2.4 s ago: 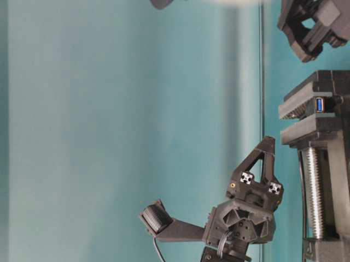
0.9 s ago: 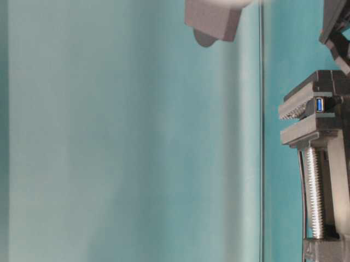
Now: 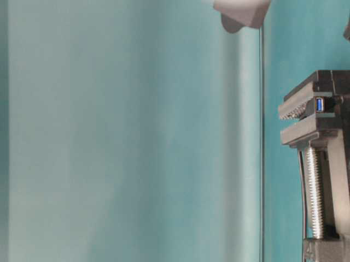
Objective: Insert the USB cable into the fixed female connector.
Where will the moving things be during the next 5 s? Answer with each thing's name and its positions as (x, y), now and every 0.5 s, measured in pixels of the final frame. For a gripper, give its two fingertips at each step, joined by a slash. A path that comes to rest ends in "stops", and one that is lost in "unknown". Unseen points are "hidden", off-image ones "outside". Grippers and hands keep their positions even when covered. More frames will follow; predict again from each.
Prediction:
right gripper: (348, 40)/(349, 37) outside (345, 43)/(349, 40) outside outside (340, 78)/(348, 83) (342, 91)/(348, 97) (340, 101)/(345, 109) (335, 101)/(339, 111) (330, 100)/(332, 110) (327, 99)/(329, 109)

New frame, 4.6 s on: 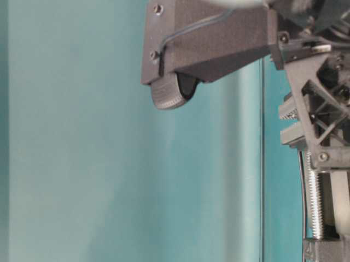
right gripper: (329, 99)/(331, 109) (327, 99)/(328, 109) (326, 99)/(328, 109) (326, 99)/(327, 109) stops

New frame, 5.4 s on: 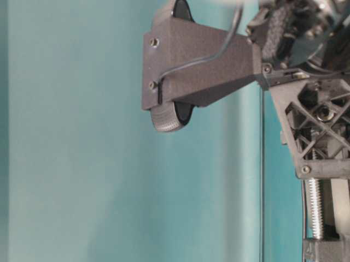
right gripper: (324, 98)/(325, 109) (327, 95)/(330, 115) (331, 92)/(335, 117) (333, 92)/(341, 116) (336, 91)/(346, 114) (342, 86)/(349, 104) (347, 45)/(349, 64) outside outside outside outside

